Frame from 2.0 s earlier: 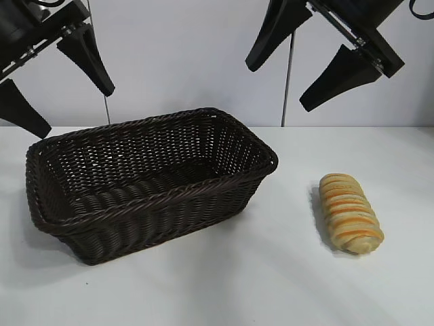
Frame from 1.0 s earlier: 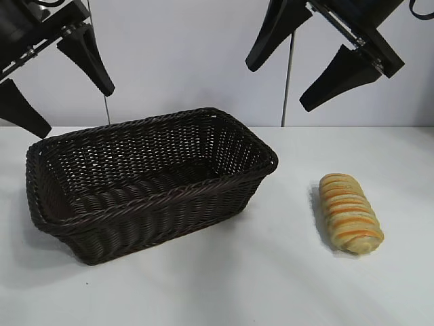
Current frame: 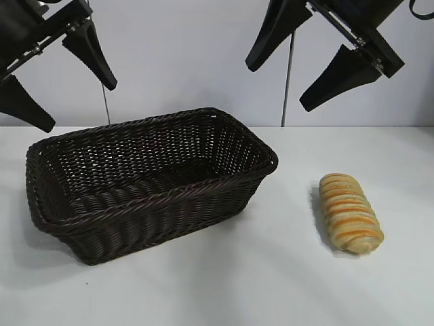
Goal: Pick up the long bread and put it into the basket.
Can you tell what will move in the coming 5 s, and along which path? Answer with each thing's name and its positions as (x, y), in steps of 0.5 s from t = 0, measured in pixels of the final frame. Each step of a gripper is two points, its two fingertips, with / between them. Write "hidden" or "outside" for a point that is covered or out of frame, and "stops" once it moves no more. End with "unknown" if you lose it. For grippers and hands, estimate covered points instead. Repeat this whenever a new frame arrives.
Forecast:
dark wicker basket: (151, 184) (151, 184) (151, 184) (151, 184) (140, 177) (117, 163) (117, 137) (123, 169) (125, 176) stops
left gripper: (52, 128)/(113, 86) (19, 86)/(85, 47) (0, 143)/(30, 115) (2, 191)/(62, 165) (3, 200)/(59, 181) (3, 167)/(20, 161) (12, 134)/(24, 130) (33, 171)/(45, 167) (41, 180)/(54, 176) (19, 182)/(72, 172) outside

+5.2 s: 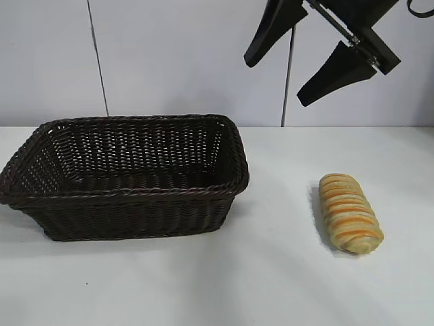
long striped bread: (351, 214) (351, 214) (351, 214) (351, 214) (351, 214) (351, 214) (351, 214) (351, 214) (351, 214) (361, 170) (374, 112)
right gripper: (248, 64)/(302, 103) (253, 69)/(307, 105) (258, 74)/(312, 107) (262, 78)/(317, 109) (266, 80)/(320, 109) (269, 82)/(324, 109) (277, 89)/(332, 113) (305, 127)/(363, 139) (334, 164)/(395, 165) (350, 140)/(398, 139) (361, 98)/(393, 96)

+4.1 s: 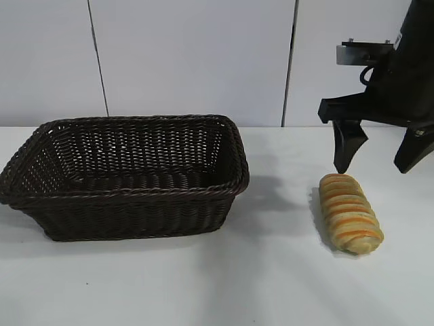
long striped bread: (351, 214) (364, 156) (377, 99) (390, 41) (305, 38) (157, 72) (153, 126) (163, 161) (169, 159) stops
right gripper: (341, 173)/(402, 171) (352, 130)/(397, 129) (364, 88)/(392, 86) (375, 45)/(387, 44) (291, 42)/(303, 41) (145, 76)/(159, 74) (141, 130)/(154, 128) (132, 165)/(175, 162) (112, 90)/(181, 88) (166, 35)/(235, 36) (324, 6)/(393, 9)

